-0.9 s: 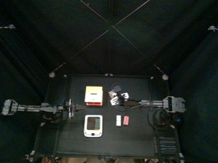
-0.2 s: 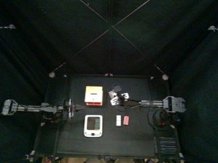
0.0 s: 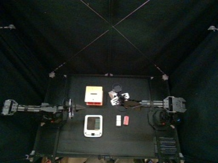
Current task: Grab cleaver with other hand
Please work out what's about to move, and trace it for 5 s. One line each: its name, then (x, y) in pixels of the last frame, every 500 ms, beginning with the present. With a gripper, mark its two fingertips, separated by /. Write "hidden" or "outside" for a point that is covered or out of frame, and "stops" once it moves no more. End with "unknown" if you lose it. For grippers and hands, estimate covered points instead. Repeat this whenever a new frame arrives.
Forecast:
small cleaver with black handle: hidden hidden (117, 99) (119, 102) (114, 109) (110, 112) (105, 113) stops
robot's left gripper: (85, 108)/(85, 108) (85, 108)/(85, 108) (85, 108)/(85, 108) (85, 108)/(85, 108) (85, 109)/(85, 109) (85, 112)/(85, 113) (90, 111)/(89, 119) (96, 111)/(94, 120) (97, 110)/(96, 118) (100, 110)/(99, 118) (99, 110)/(98, 117)
robot's right gripper: (114, 98)/(117, 96) (115, 98)/(118, 96) (117, 100)/(120, 98) (120, 103)/(123, 101) (118, 111)/(120, 108) (119, 115)/(119, 111) (113, 117)/(114, 113) (113, 117)/(114, 113) (113, 119)/(114, 115) (113, 118)/(114, 114) (114, 118)/(115, 114)

